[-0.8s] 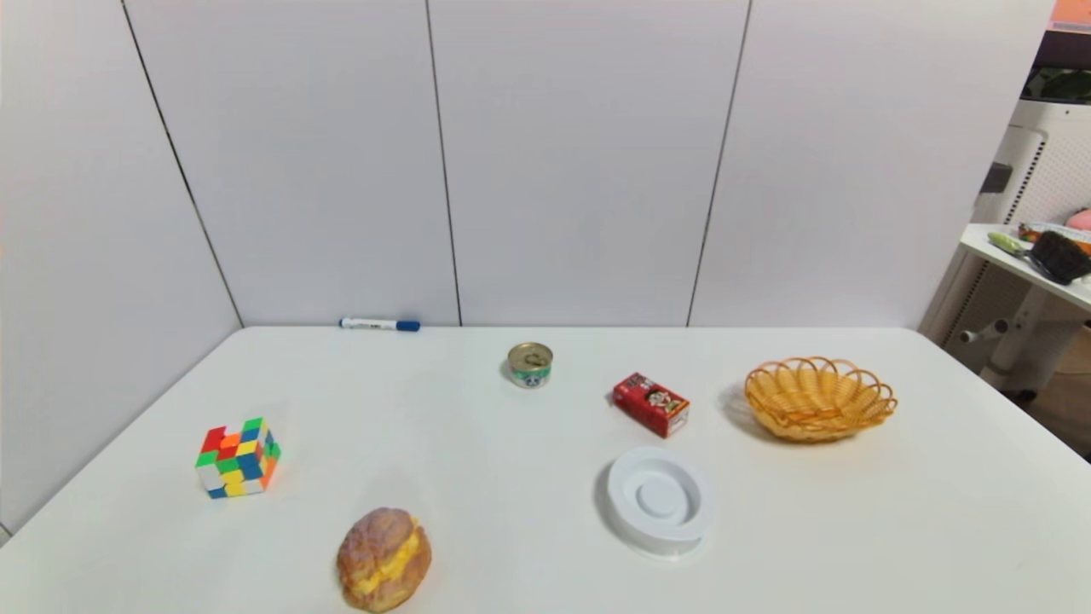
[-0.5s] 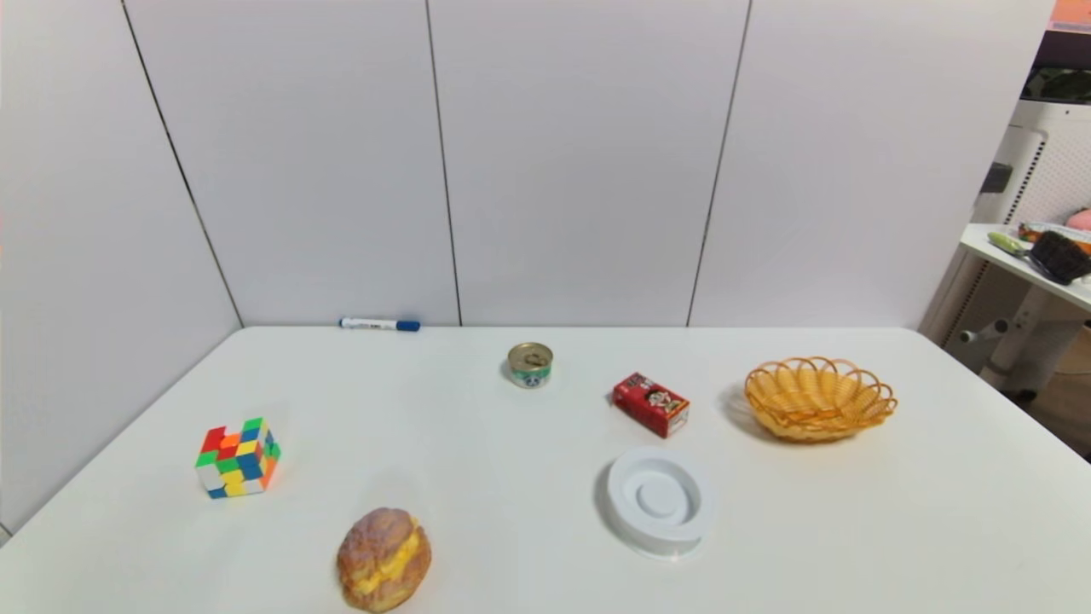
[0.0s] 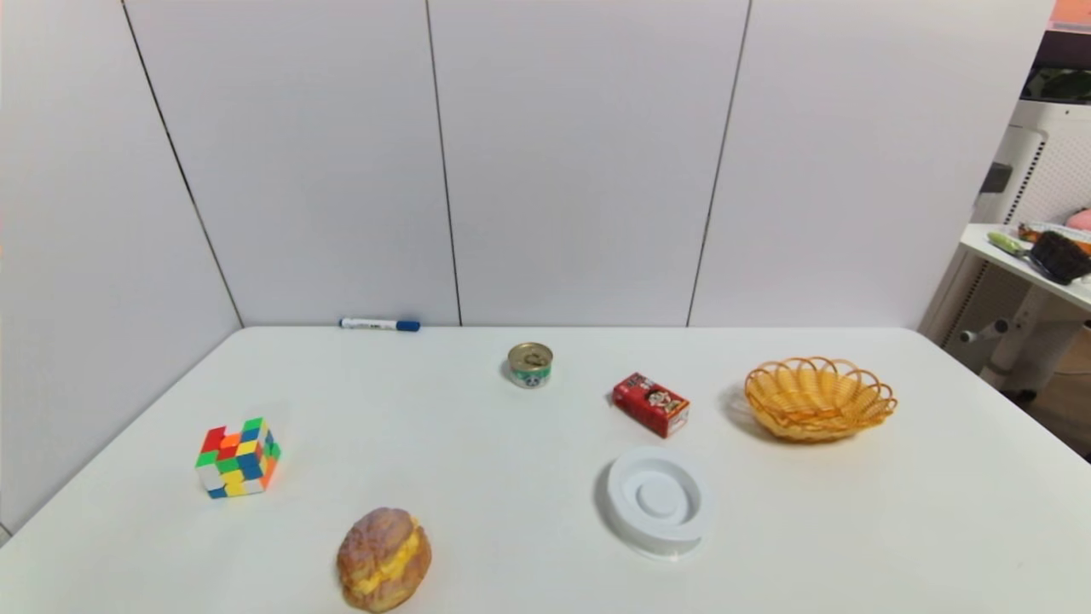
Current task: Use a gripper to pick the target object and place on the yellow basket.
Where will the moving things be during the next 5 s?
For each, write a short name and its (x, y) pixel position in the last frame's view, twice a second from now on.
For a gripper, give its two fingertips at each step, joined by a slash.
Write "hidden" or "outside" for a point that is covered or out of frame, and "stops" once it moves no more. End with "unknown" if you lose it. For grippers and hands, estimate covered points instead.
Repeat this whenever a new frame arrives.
white round plastic dish: (656, 501) (656, 501) (656, 501) (656, 501) (656, 501) (666, 496) (685, 475) (704, 427) (722, 380) (766, 359) (800, 356)
robot's right gripper: outside (905, 428)/(978, 359) (745, 455)/(797, 395) (690, 475)/(738, 424) (677, 481)/(723, 431) (686, 474)/(718, 440) (703, 459)/(705, 457) (708, 450)/(709, 448) (743, 357)/(746, 355) (828, 324)/(830, 324) (831, 343)/(835, 342)

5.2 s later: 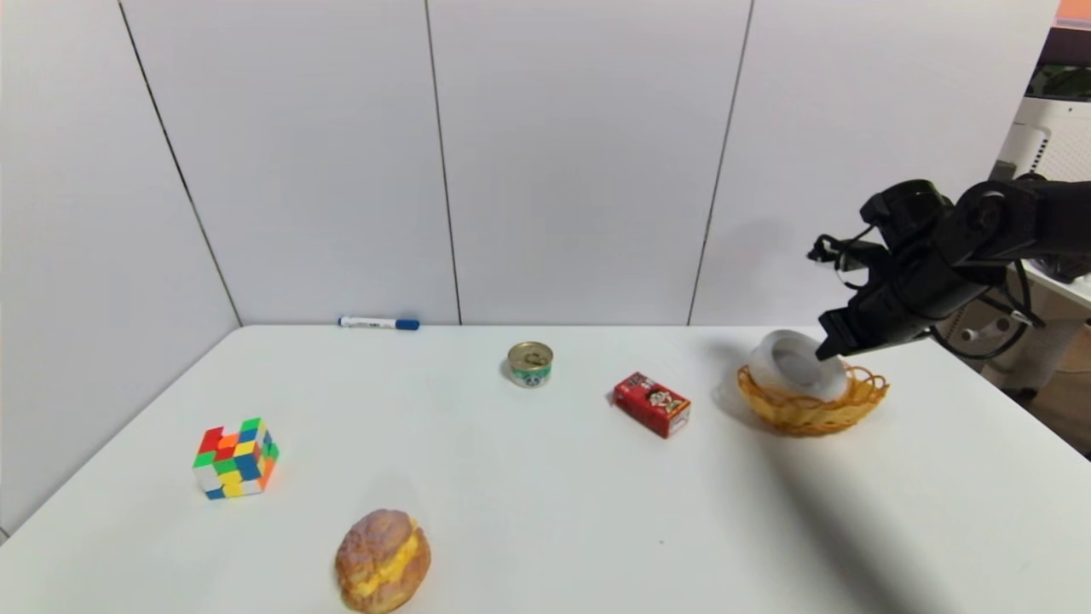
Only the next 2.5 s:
robot's right gripper: (823, 354)/(845, 349) (841, 349)/(894, 335) (992, 396)/(1086, 367) outside outside outside

